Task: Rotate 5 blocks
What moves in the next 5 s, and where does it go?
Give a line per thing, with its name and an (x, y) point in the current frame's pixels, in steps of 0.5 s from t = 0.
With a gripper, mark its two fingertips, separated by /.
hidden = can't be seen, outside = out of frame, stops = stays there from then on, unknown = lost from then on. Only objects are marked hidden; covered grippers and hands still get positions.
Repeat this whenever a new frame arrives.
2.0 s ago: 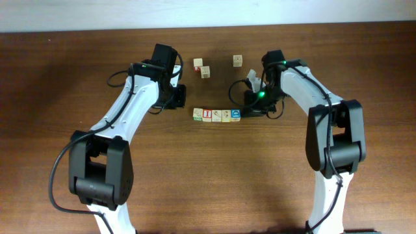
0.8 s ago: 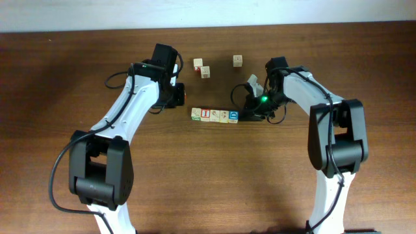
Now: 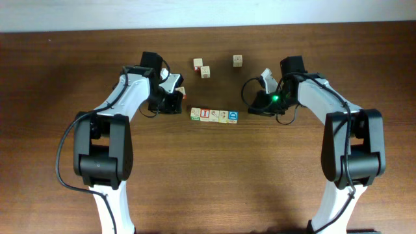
green-marked wooden block: (196, 114) (196, 114) (196, 114) (196, 114) (196, 114) (196, 114) (196, 114) (195, 114) (194, 113) (192, 113) (187, 112)
red letter I block: (205, 115) (205, 115) (206, 115) (206, 115) (206, 115) (206, 115) (206, 115) (204, 114) (203, 114) (201, 113) (195, 111)
pale picture block: (214, 116) (214, 116) (215, 116) (215, 116) (215, 116) (215, 116) (215, 116) (214, 115) (212, 114) (210, 113) (203, 110)
yellowish picture block: (223, 116) (223, 116) (224, 117) (224, 117) (224, 117) (224, 117) (224, 117) (223, 115) (221, 114) (219, 112) (211, 108)
blue letter D block: (233, 117) (233, 117) (234, 118) (234, 118) (234, 118) (234, 118) (234, 117) (232, 116) (231, 114) (228, 111) (219, 106)
robot's left gripper: (179, 111)/(179, 111) (185, 109)/(185, 109) (187, 111)/(187, 111) (189, 112)/(189, 112) (190, 112)/(190, 112) (190, 112)/(190, 112) (190, 112)/(190, 112) (190, 112)/(190, 112) (188, 111)/(188, 111) (186, 111)/(186, 111) (181, 111)/(181, 111)
robot's right gripper: (249, 111)/(249, 111) (247, 109)/(247, 109) (247, 110)/(247, 110) (248, 112)/(248, 112) (244, 118)/(244, 118) (241, 118)/(241, 118) (240, 119)/(241, 119) (239, 119)/(239, 119) (237, 119)/(237, 119) (234, 114)/(234, 114) (223, 106)/(223, 106)

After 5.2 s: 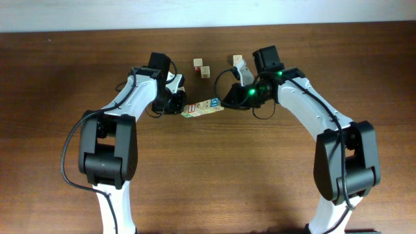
green-marked wooden block: (186, 112) (186, 112) (186, 112) (187, 112) (197, 114) (203, 114) stops
red letter I block: (193, 110) (192, 110) (191, 109) (192, 110) (199, 110) (203, 111) stops
blue letter D block: (216, 105) (212, 102) (211, 100) (208, 99) (204, 98) (205, 97) (207, 97) stops
robot's left gripper: (181, 111)/(181, 111) (180, 112)/(180, 112) (180, 113)/(180, 113) (181, 114)/(181, 114) (188, 115)/(188, 115) (196, 116)/(196, 116) (187, 113)/(187, 113) stops
robot's right gripper: (221, 105)/(221, 105) (216, 102)/(216, 102) (214, 101)/(214, 101) (210, 99)/(210, 99) (207, 97)/(208, 97) (204, 100)/(204, 100) (207, 97)/(208, 97) (207, 97)/(207, 97) (206, 97)/(206, 97) (209, 98)/(209, 98) (204, 100)/(204, 100)

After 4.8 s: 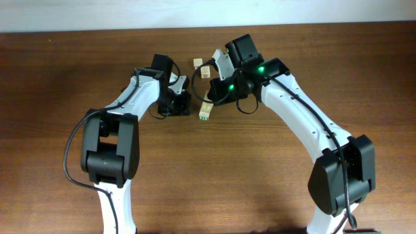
robot's left gripper: (188, 113)/(188, 113) (188, 113)/(188, 113) (188, 113)/(188, 113) (179, 93)/(179, 93) (143, 72)/(176, 75) (140, 75)/(174, 77) stops
robot's right gripper: (209, 98)/(209, 98) (204, 98)/(204, 98) (204, 94)/(204, 94) (223, 80)/(225, 79) (259, 89)/(286, 80) (283, 104)/(325, 89) (287, 95)/(330, 83) (300, 86)/(343, 77) (297, 128)/(335, 122) (287, 146)/(321, 139) (286, 146)/(320, 139)

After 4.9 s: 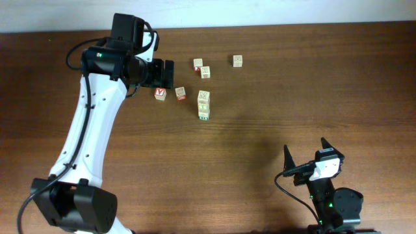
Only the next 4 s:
robot's left gripper: (140, 74)/(173, 77) (139, 76)/(172, 78) (104, 64)/(147, 66) (83, 123)/(125, 120) (83, 139)/(123, 135) (87, 148)/(125, 143) (89, 151)/(127, 147) stops

